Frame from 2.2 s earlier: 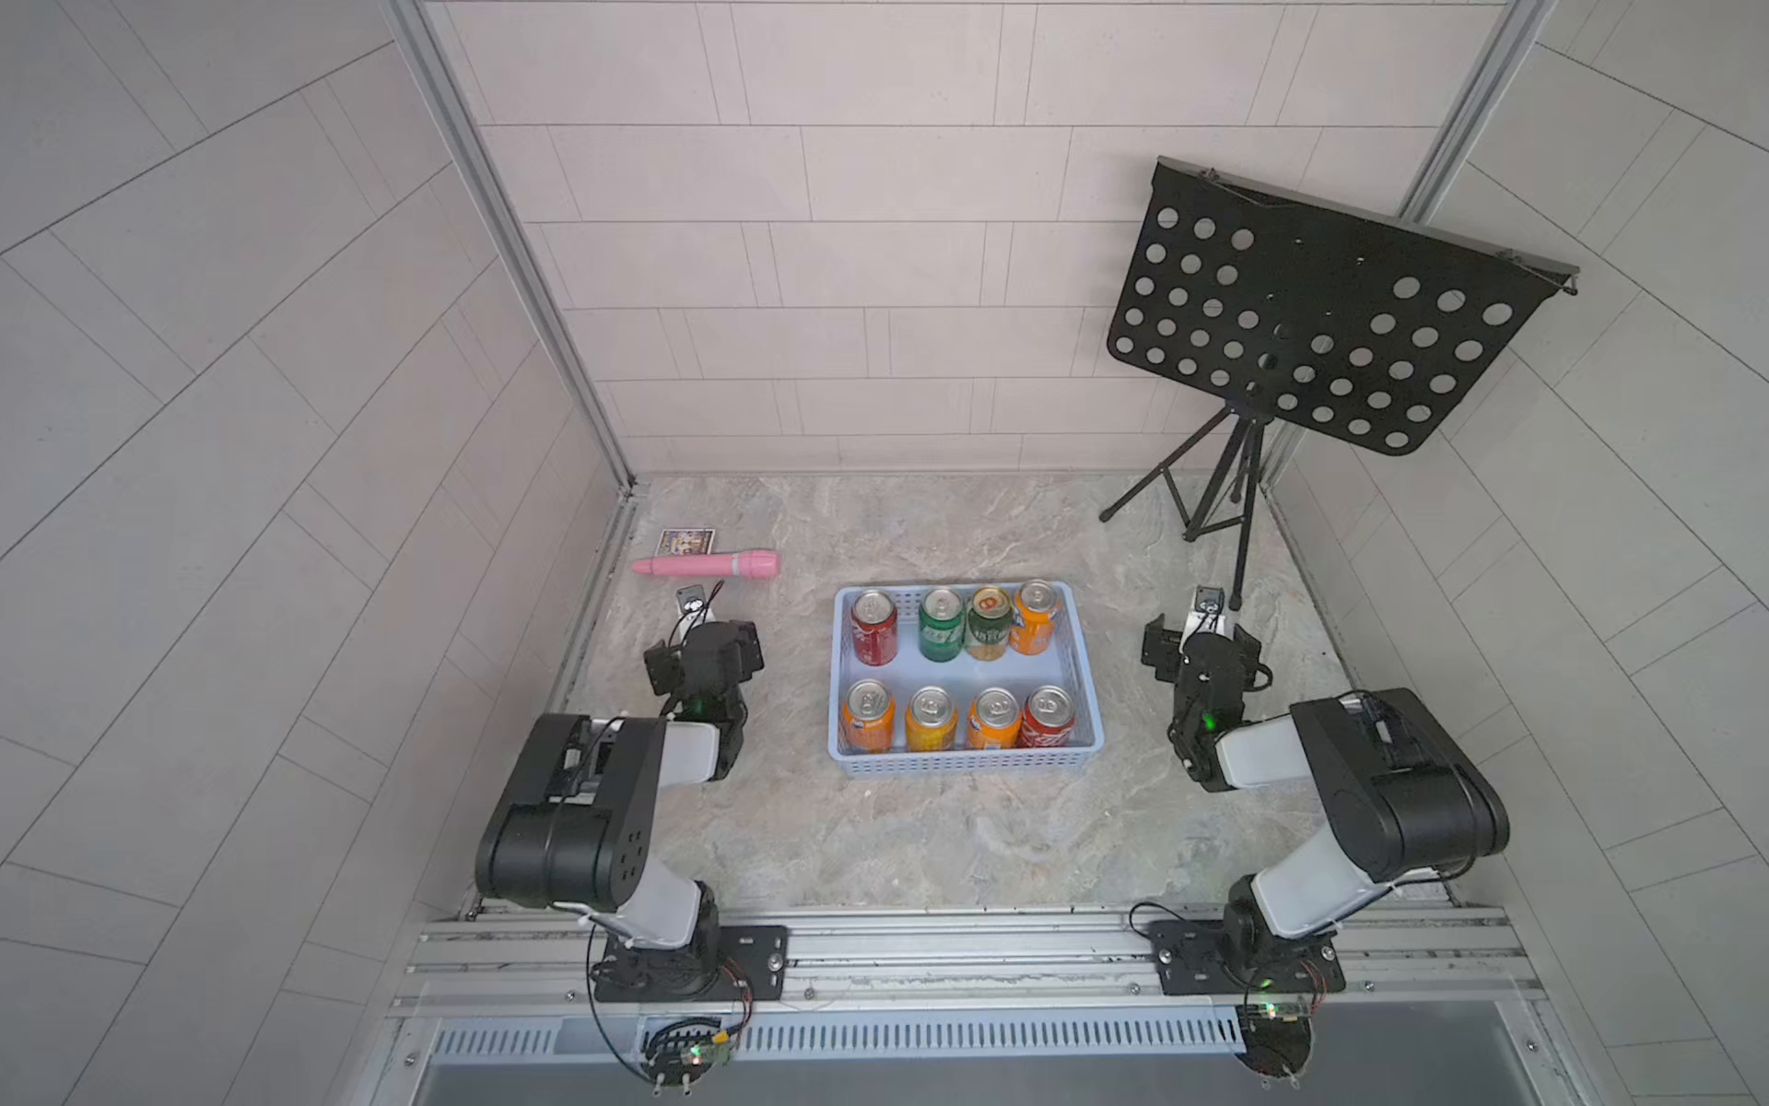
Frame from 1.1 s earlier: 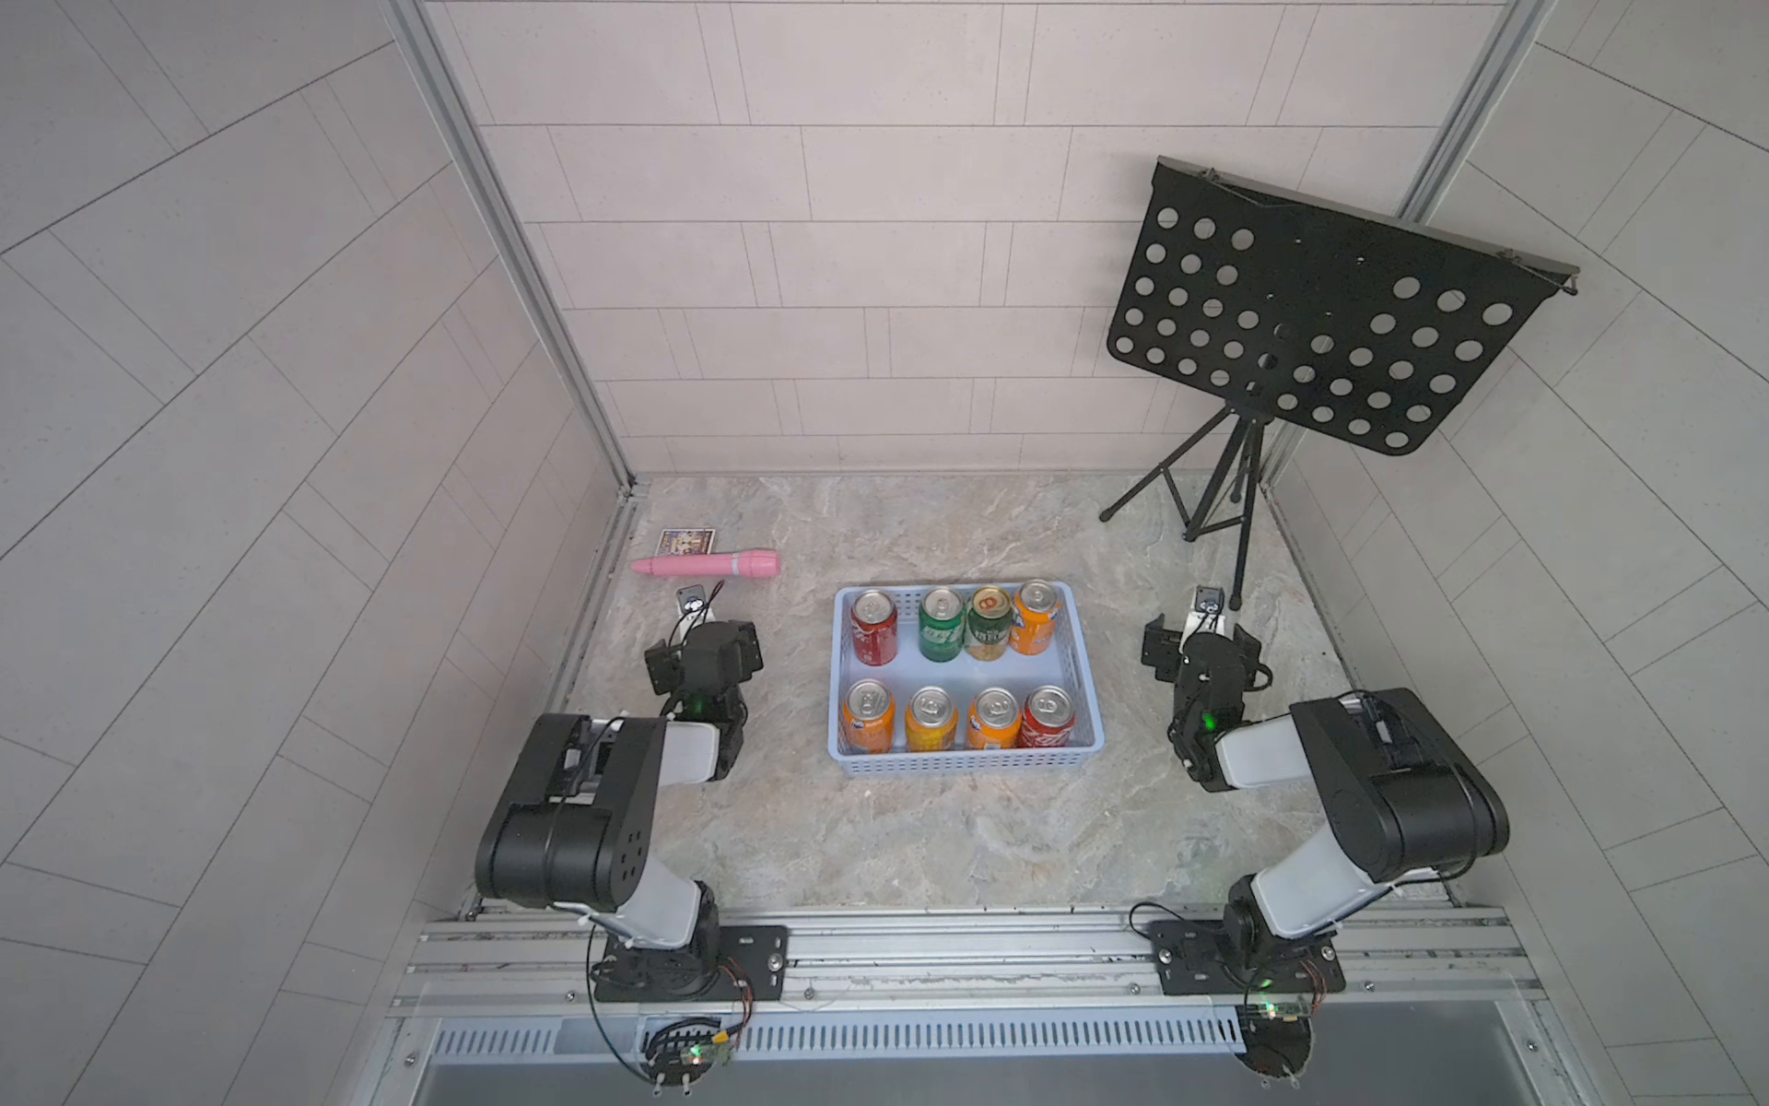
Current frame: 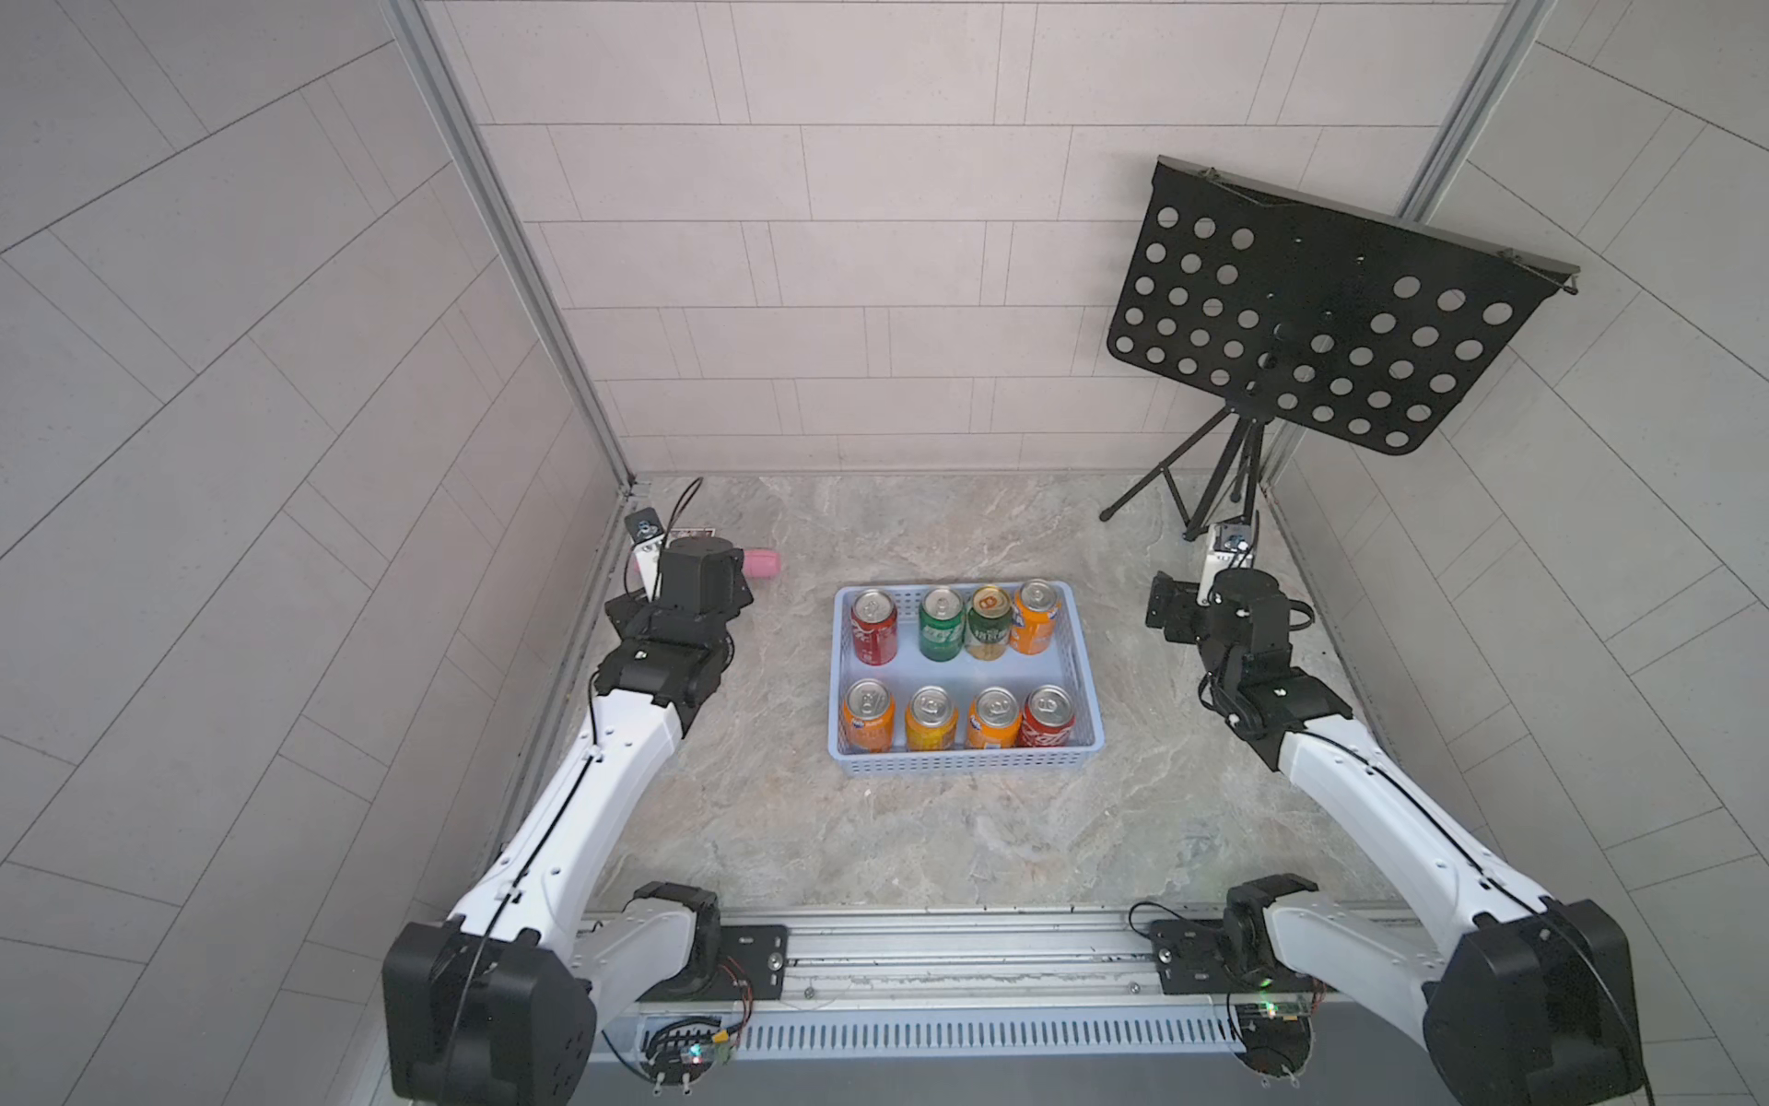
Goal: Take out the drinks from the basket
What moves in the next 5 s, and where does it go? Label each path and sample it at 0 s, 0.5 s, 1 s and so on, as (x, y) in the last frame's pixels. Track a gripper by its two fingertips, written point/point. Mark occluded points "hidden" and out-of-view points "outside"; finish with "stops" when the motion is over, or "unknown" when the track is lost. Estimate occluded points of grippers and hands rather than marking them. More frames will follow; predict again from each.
red cola can: (1048, 719) (1048, 719) (1048, 719) (1048, 719) (1048, 719) (1048, 719) (1048, 719) (1048, 719) (1048, 719) (1051, 709) (1056, 681)
left gripper: (625, 608)/(730, 589) (725, 584)/(781, 561) (826, 561)/(833, 534) (859, 569)/(855, 543) (867, 577)/(861, 552) (864, 575)/(859, 550) (862, 575)/(857, 550) (862, 575)/(857, 550) (862, 575)/(857, 550) (871, 577)/(867, 550) (883, 581)/(880, 554)
right gripper: (1155, 617)/(1194, 589) (1125, 630)/(1148, 600) (1095, 644)/(1101, 612) (1072, 666)/(1067, 635) (1055, 704)/(1041, 672) (1047, 729)/(1029, 696) (1044, 733)/(1025, 700) (1042, 735)/(1023, 703) (1043, 735)/(1026, 704) (1050, 718)/(1032, 686) (1056, 686)/(1039, 653)

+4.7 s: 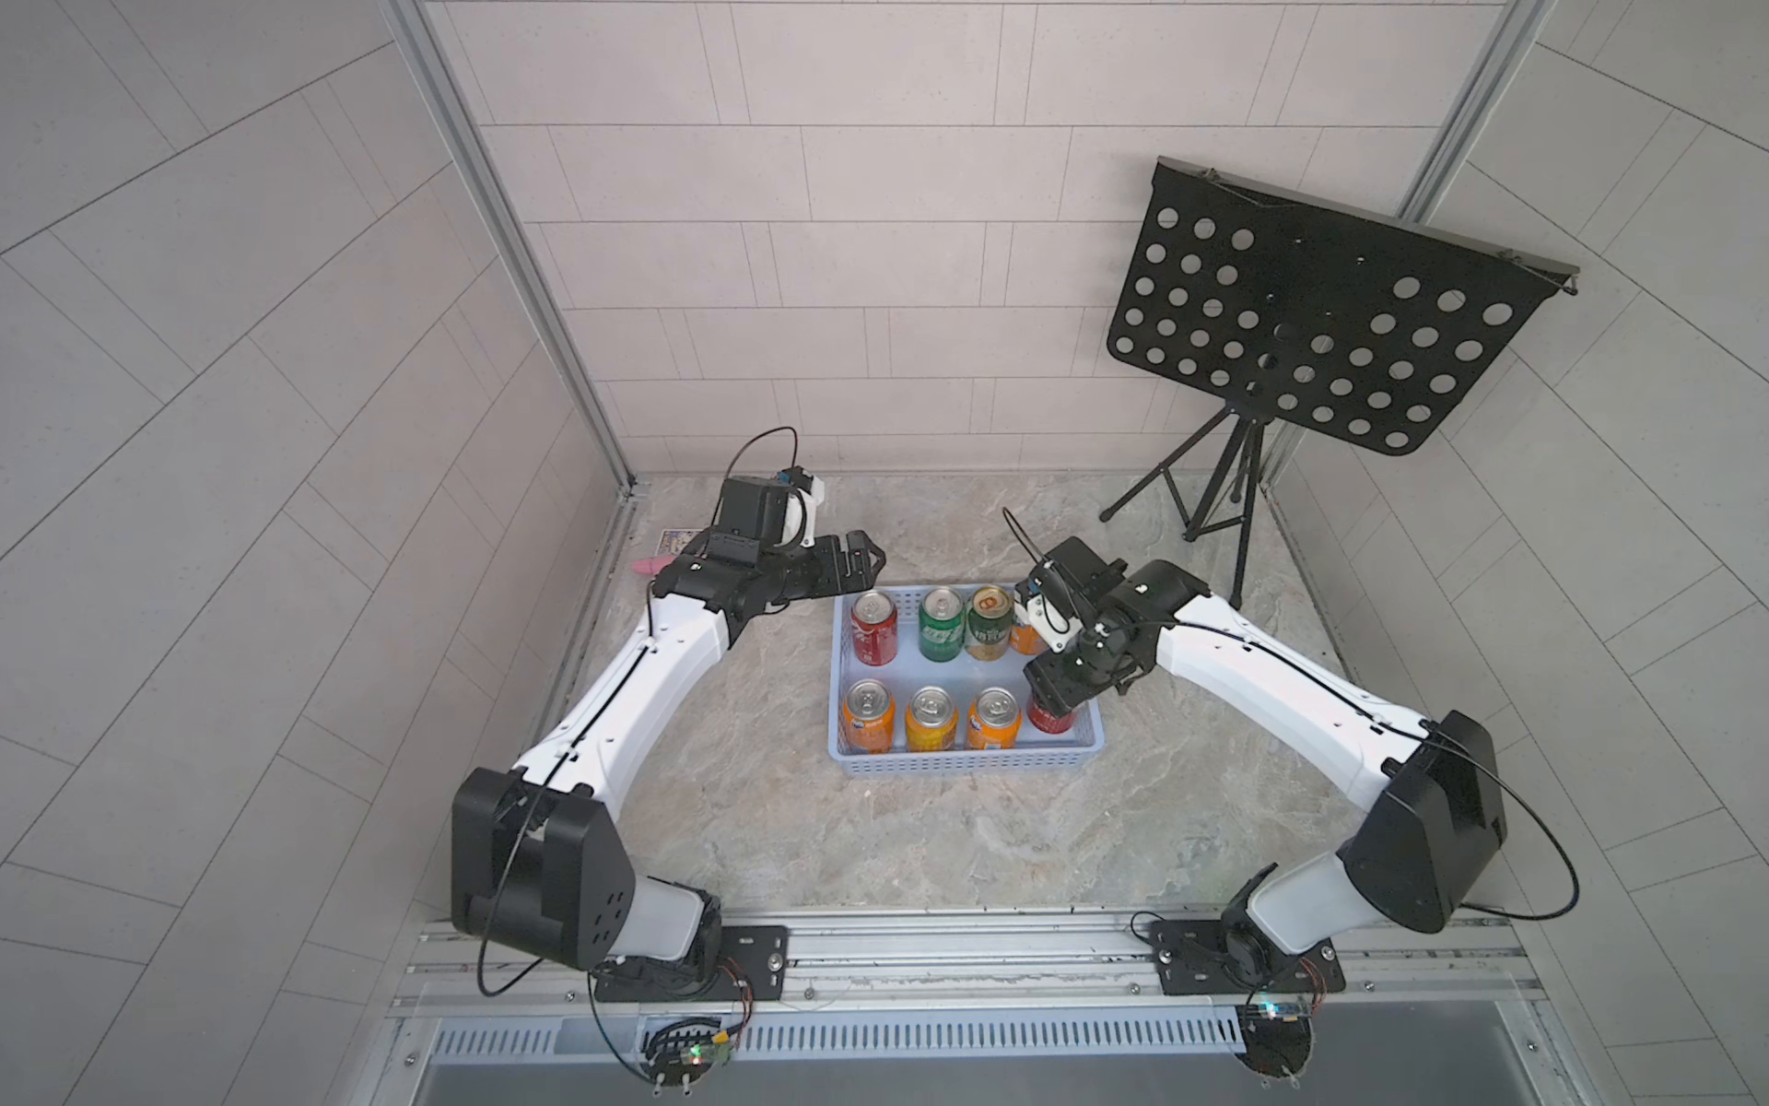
red cola can: (1053, 702) (1059, 666) (1122, 661) (1131, 690) (1128, 713) stops
right gripper: (1053, 708)/(1034, 675) (1059, 672)/(1042, 639) (1117, 665)/(1105, 629) (1123, 690)/(1111, 654) (1117, 711)/(1109, 675) (1117, 713)/(1108, 677) (1114, 700)/(1106, 660) (1114, 644)/(1110, 602) (1089, 603)/(1086, 562) (1041, 612)/(1033, 573) (1011, 666)/(997, 628)

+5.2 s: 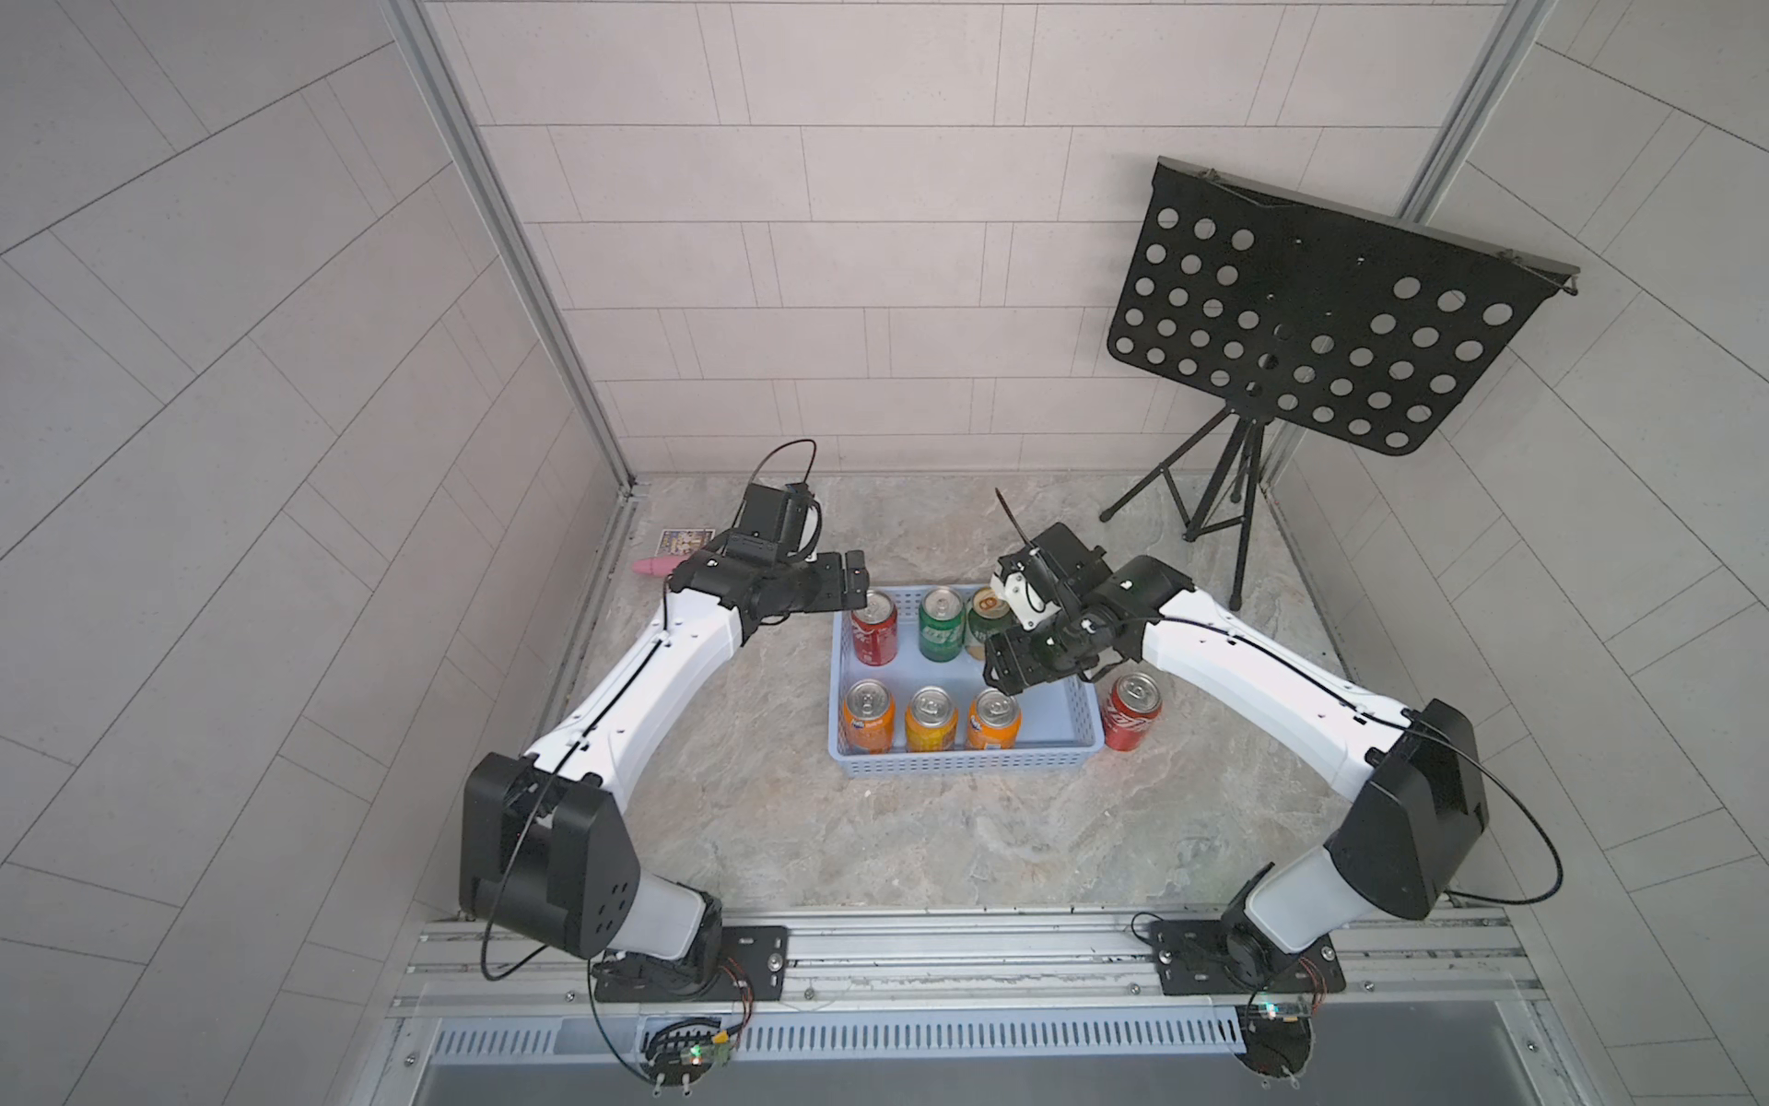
orange soda can: (995, 722) (995, 722) (995, 722) (995, 722) (998, 716) (1008, 700) (1017, 684) (1050, 647) (1094, 612) (1118, 615) (1116, 632)
right gripper: (1003, 688)/(987, 650) (992, 719)/(973, 680) (984, 733)/(965, 694) (984, 735)/(966, 703) (988, 728)/(971, 697) (1000, 706)/(983, 674) (1011, 683)/(995, 650) (1045, 644)/(1030, 609) (1086, 608)/(1074, 572) (1107, 607)/(1096, 571) (1105, 621)/(1095, 586)

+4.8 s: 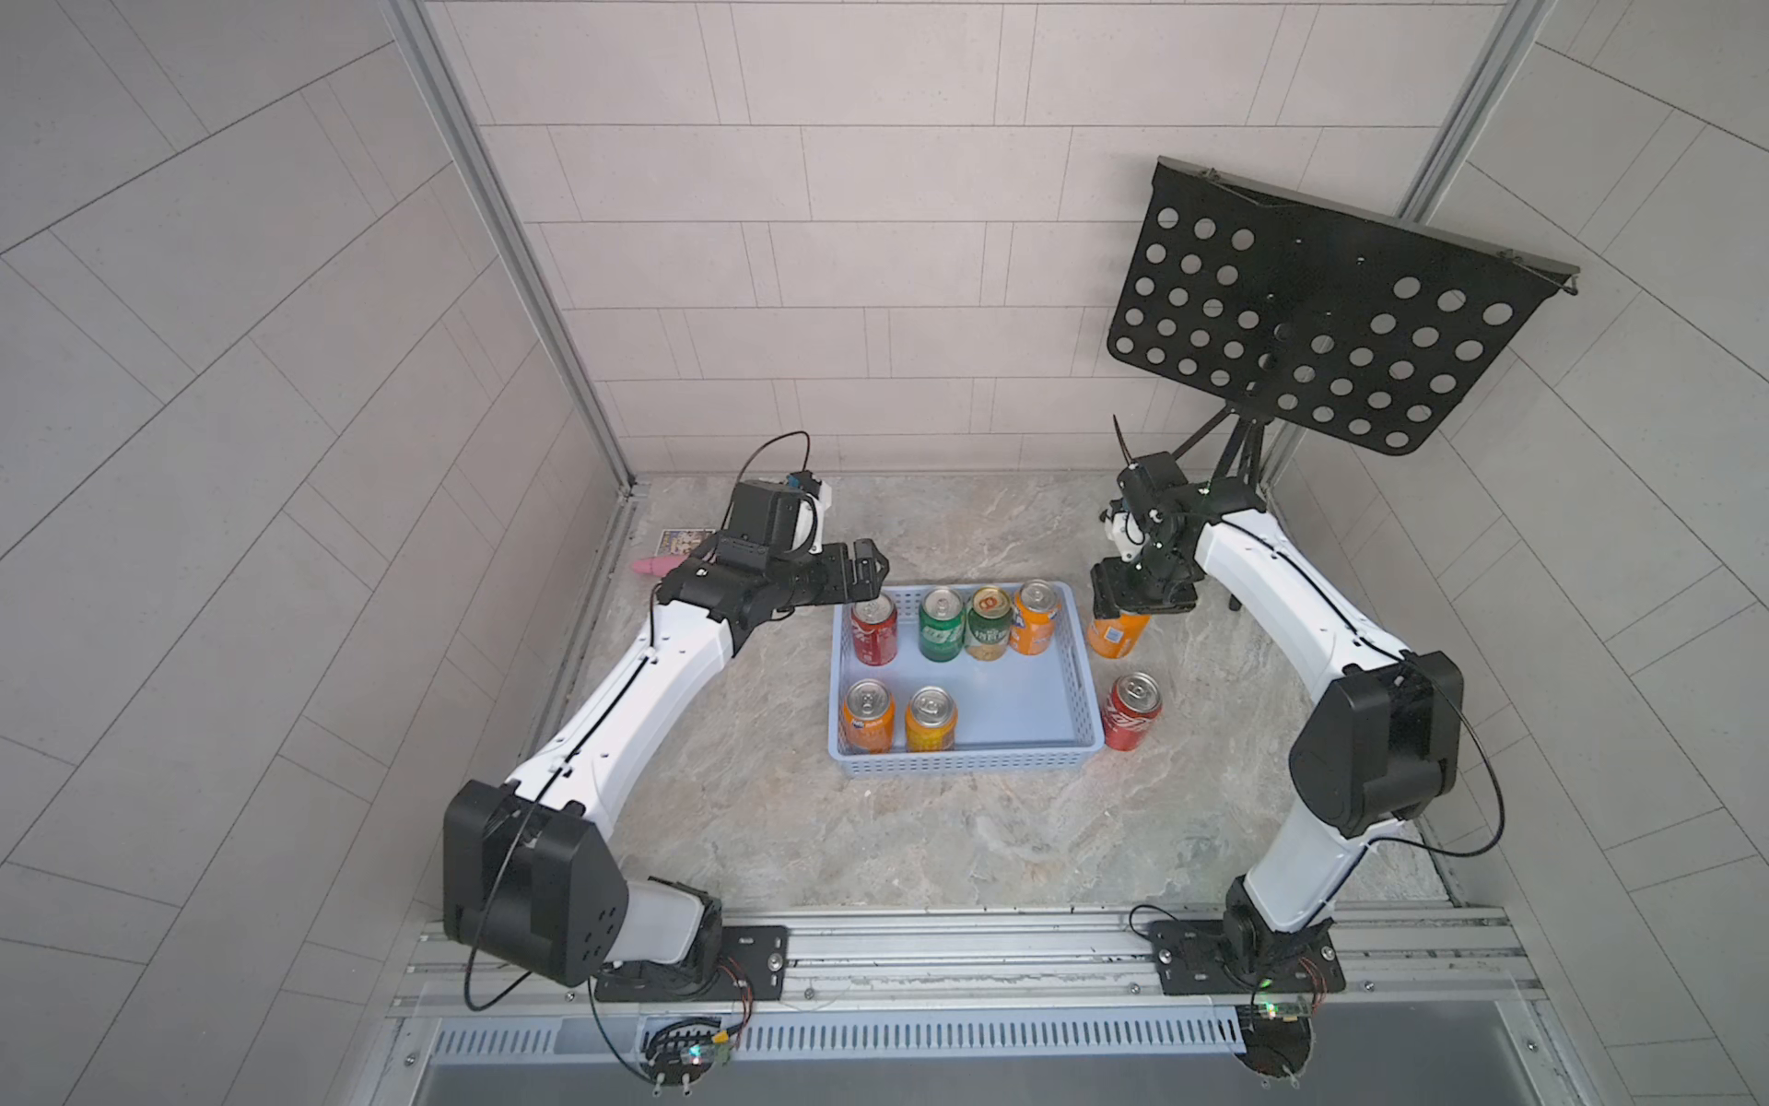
right gripper: (1108, 614)/(1097, 578) (1102, 630)/(1093, 595) (1097, 642)/(1090, 608) (1097, 644)/(1092, 608) (1097, 644)/(1092, 608) (1097, 644)/(1089, 608) (1097, 637)/(1089, 599) (1112, 590)/(1106, 552) (1074, 593)/(1067, 554) (1044, 606)/(1034, 567) (1035, 614)/(1024, 577)

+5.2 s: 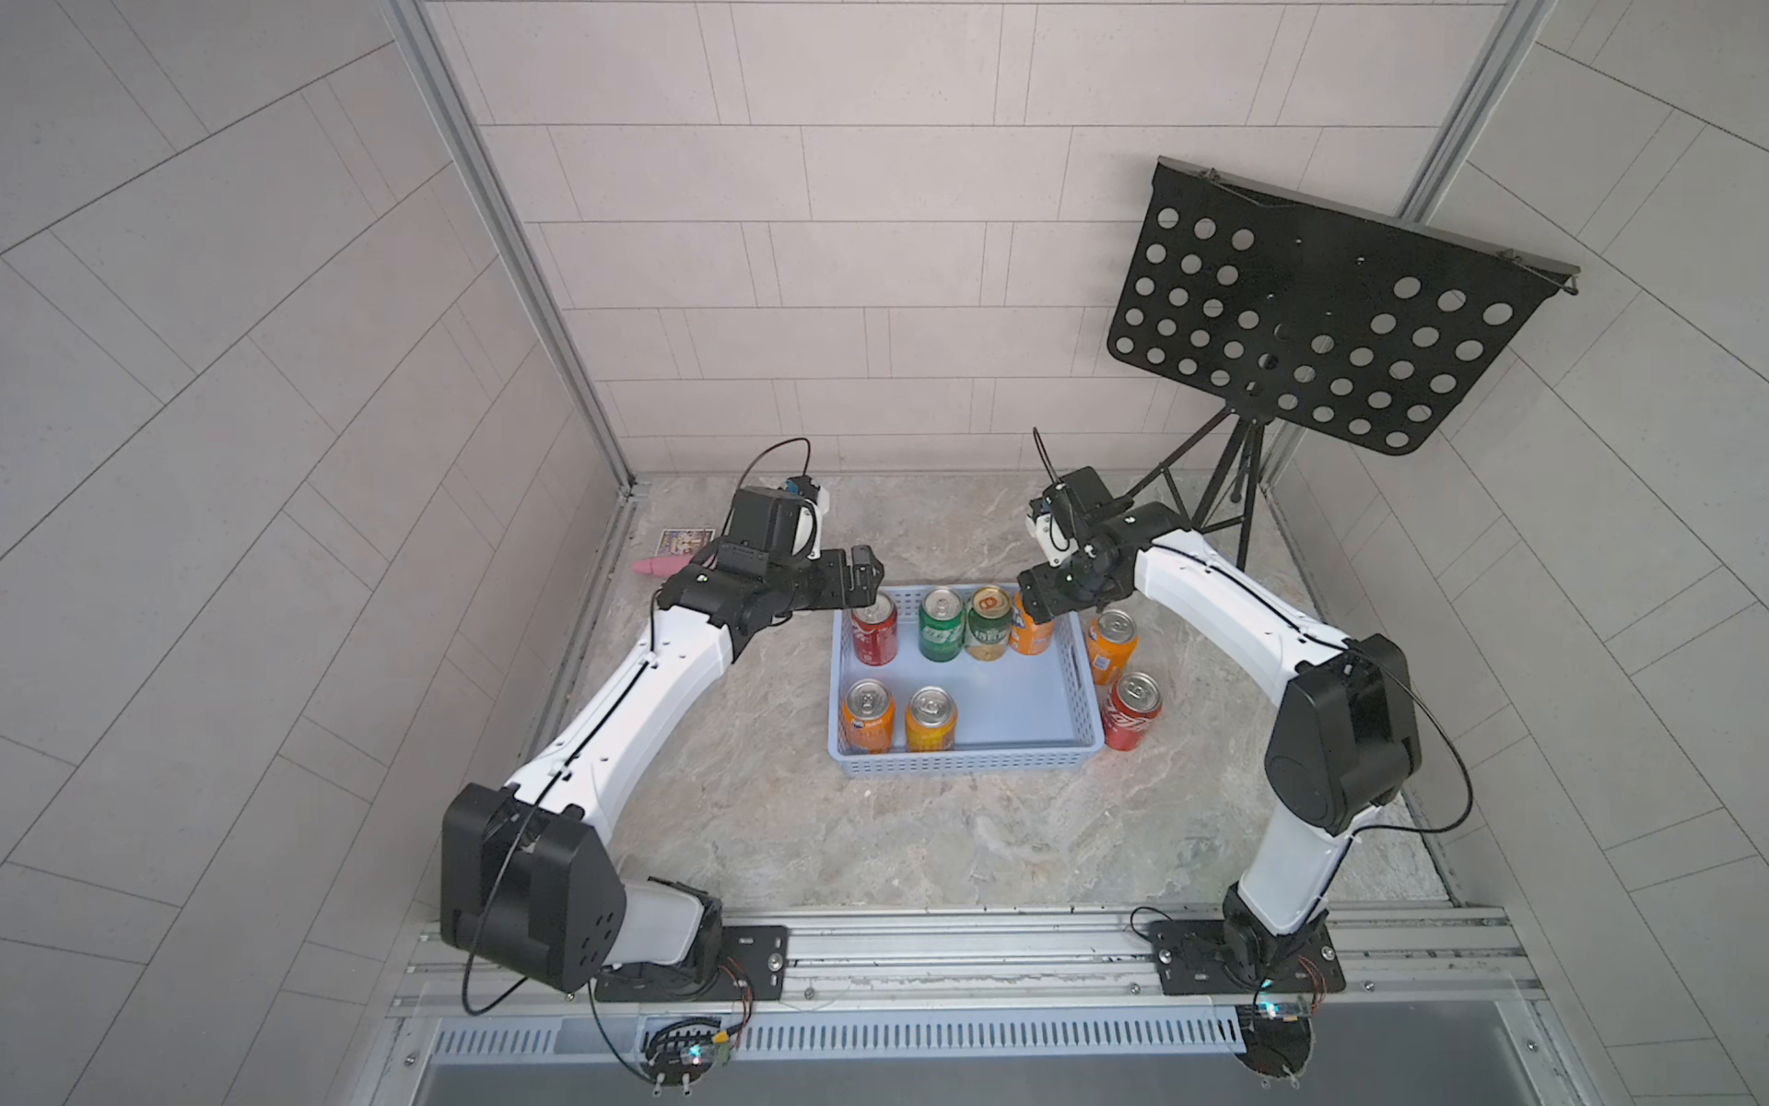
orange soda can: (1034, 617) (1034, 617) (1034, 617) (1034, 617) (1037, 614) (1042, 602) (1076, 557) (1106, 563) (1105, 582) stops
right gripper: (1034, 617)/(1023, 581) (1028, 619)/(1016, 584) (1025, 619)/(1012, 586) (1025, 617)/(1012, 586) (1029, 614)/(1016, 583) (1033, 599)/(1022, 566) (1070, 554)/(1061, 519) (1097, 557)/(1089, 521) (1097, 573)/(1088, 538) (1089, 588)/(1081, 555) (1089, 573)/(1084, 536)

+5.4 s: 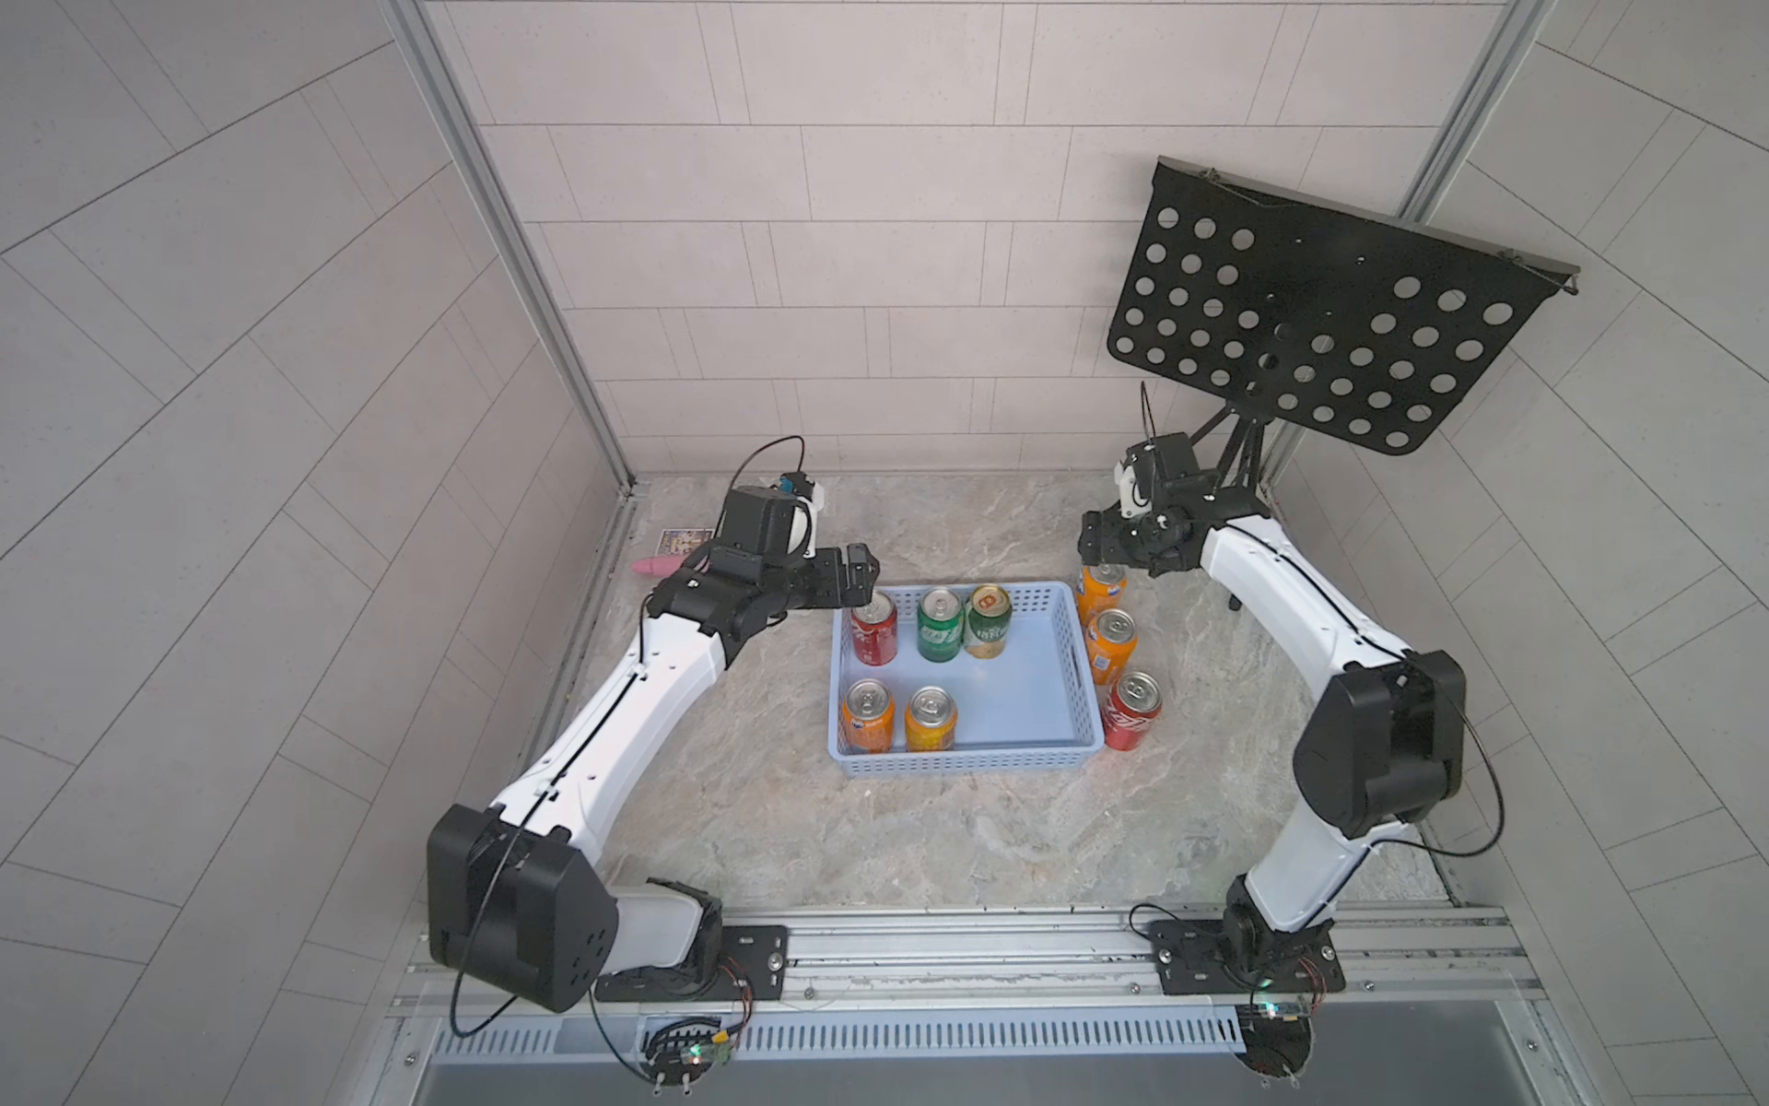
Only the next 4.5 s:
green and gold can: (987, 622) (987, 622) (987, 622) (987, 622) (987, 622) (987, 622) (989, 622) (999, 588) (1014, 531) (1012, 543)
left gripper: (874, 592)/(871, 564) (875, 595)/(872, 567) (876, 597)/(874, 570) (872, 599)/(869, 572) (871, 600)/(868, 572) (871, 597)/(868, 570) (871, 597)/(868, 570) (874, 582)/(871, 553) (879, 556)/(876, 525) (879, 548)/(876, 518)
right gripper: (1089, 561)/(1086, 523) (1052, 581)/(1046, 542) (1014, 606)/(1003, 567) (993, 617)/(980, 579) (978, 624)/(965, 585) (979, 633)/(965, 597) (981, 631)/(967, 599) (994, 596)/(980, 565) (1014, 539)/(1001, 506) (1005, 544)/(993, 511)

